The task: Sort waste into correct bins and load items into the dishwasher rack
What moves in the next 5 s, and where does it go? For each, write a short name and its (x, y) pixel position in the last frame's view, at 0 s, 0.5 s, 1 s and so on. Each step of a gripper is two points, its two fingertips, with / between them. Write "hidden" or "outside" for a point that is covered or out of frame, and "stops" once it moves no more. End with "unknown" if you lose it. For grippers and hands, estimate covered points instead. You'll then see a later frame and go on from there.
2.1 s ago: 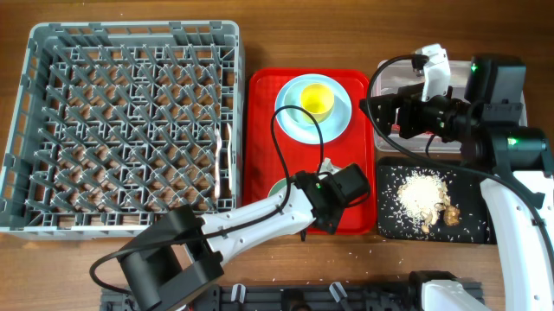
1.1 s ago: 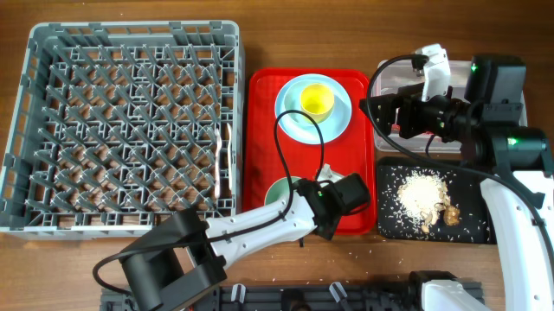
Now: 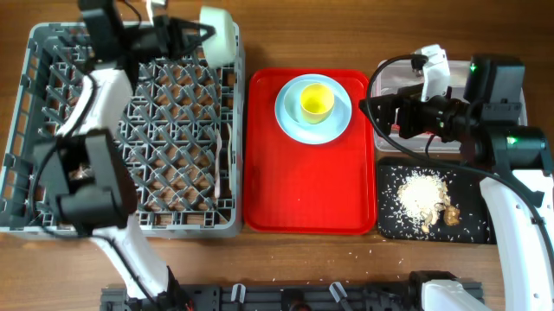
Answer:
pale green bowl: (218, 36) (215, 58) (205, 61) (198, 58) (198, 58) (198, 59) (196, 60) (193, 58) (193, 58) (193, 58) (193, 53)
robot's left gripper: (215, 33)/(215, 33) (210, 46)/(209, 45) (194, 53)/(186, 33) (189, 63)/(178, 37) (190, 86)/(185, 53) (204, 45)/(204, 45) (192, 67)/(192, 67) (156, 71)/(163, 68) (166, 76)/(184, 45) (181, 79)/(191, 51) (184, 76)/(192, 54)

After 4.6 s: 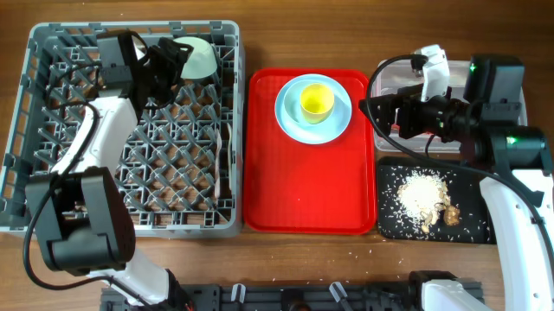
pale green bowl: (193, 58) (193, 52) (192, 48) (190, 48) (188, 51) (182, 65) (181, 83) stops
robot's left gripper: (181, 78)/(191, 49) (185, 75)/(192, 55) (184, 68)/(191, 48) (177, 67)/(189, 38) (190, 55)/(196, 43) (187, 33)/(190, 27) (219, 70)/(227, 66) (313, 73)/(317, 73) (328, 97)/(333, 98) (318, 100)/(324, 101) (325, 96)/(337, 99)

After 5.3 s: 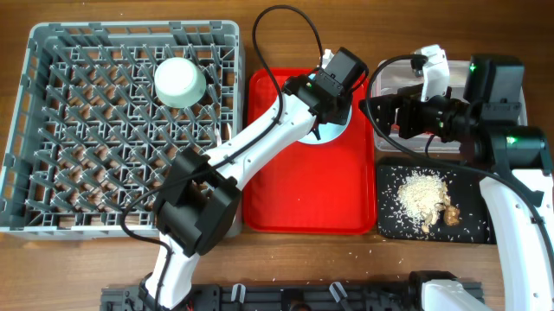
pale green bowl: (180, 82) (180, 82) (180, 82) (180, 82) (180, 82) (180, 82) (180, 82) (180, 82) (167, 88) stops
yellow cup: hidden hidden (241, 98) (245, 106) (225, 115) (215, 112) (242, 103) (224, 118) (198, 143) (198, 143) (199, 149)
grey dishwasher rack: (127, 129) (127, 129) (127, 129) (127, 129) (127, 129) (127, 129) (127, 129) (127, 129) (113, 134) stops
robot's left gripper: (324, 101)/(335, 104) (322, 98)/(322, 98) (234, 76)/(234, 76) (241, 94)/(241, 94) (220, 106)/(226, 101) (215, 99)/(215, 99) (244, 86)/(244, 86) (222, 104)/(228, 93) (182, 98)/(208, 82) (169, 148)/(213, 136) (181, 157)/(213, 149)

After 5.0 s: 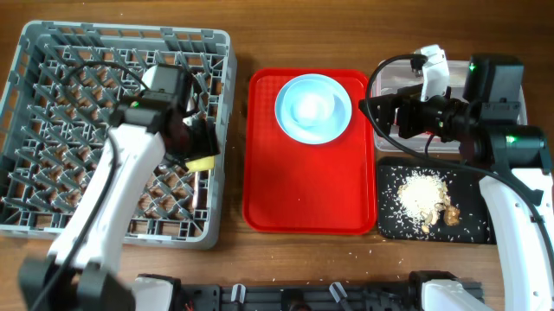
pale green bowl: (167, 88) (167, 88) (167, 88) (167, 88) (167, 88) (168, 88) (174, 87) stops
yellow cup: (199, 149) (202, 137) (202, 136) (199, 127) (196, 126) (197, 125) (205, 122) (209, 122) stops
grey dishwasher rack: (113, 134) (113, 134) (113, 134) (113, 134) (113, 134) (115, 134) (123, 135) stops
robot's left gripper: (181, 157)/(213, 149) (180, 168)/(207, 161) (170, 148)/(203, 140) (179, 148)/(210, 142) (178, 132)/(203, 126) (202, 171)/(219, 167) (225, 151)/(234, 151) (231, 167)/(239, 169) (232, 167)/(240, 168) (220, 104)/(252, 108) (333, 101)/(345, 104)

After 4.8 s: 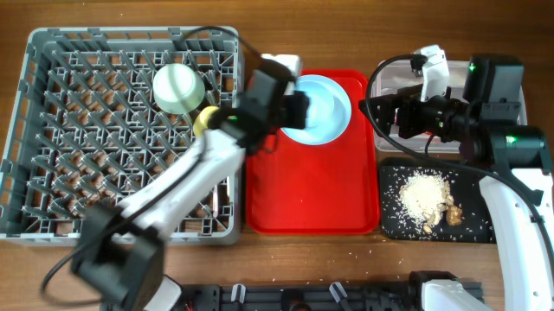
light blue bowl: (311, 105) (309, 105) (304, 107) (291, 112) (249, 125) (207, 139) (173, 150) (174, 150) (175, 152) hidden (175, 151)
light blue plate: (313, 109) (313, 109) (310, 109) (307, 109) (308, 109) (309, 109) (309, 109) (309, 109) (309, 109) (309, 109) (312, 133)
robot's left gripper: (292, 98)/(306, 100) (329, 106)/(337, 109) (319, 117)/(326, 120) (317, 108)/(317, 108) (182, 146)/(182, 146) (161, 154)/(162, 127) (150, 131)/(187, 117) (158, 153)/(163, 151) (174, 140)/(174, 140) (170, 114)/(170, 114) (321, 142)/(321, 142)

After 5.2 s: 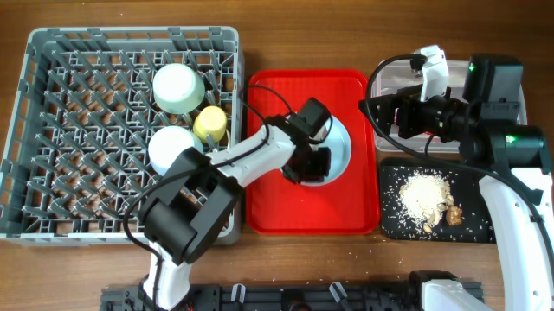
light blue plate: (313, 149) (314, 155) (320, 149) (180, 50) (126, 69) (139, 82) stops
robot's left gripper: (322, 177)/(322, 177) (276, 133)/(288, 133) (282, 145)/(282, 145) (116, 55)/(116, 55) (99, 48)/(99, 48) (129, 47)/(148, 58) (242, 88)/(283, 97) (247, 90)/(288, 99) stops
robot's right gripper: (361, 104)/(397, 93) (361, 104)/(397, 93) (361, 104)/(397, 93) (361, 104)/(397, 93) (361, 104)/(397, 93) (361, 103)/(397, 93) (361, 103)/(397, 93) (362, 112)/(398, 101) (382, 196)/(438, 155) (390, 156)/(426, 155) (378, 162)/(419, 157)

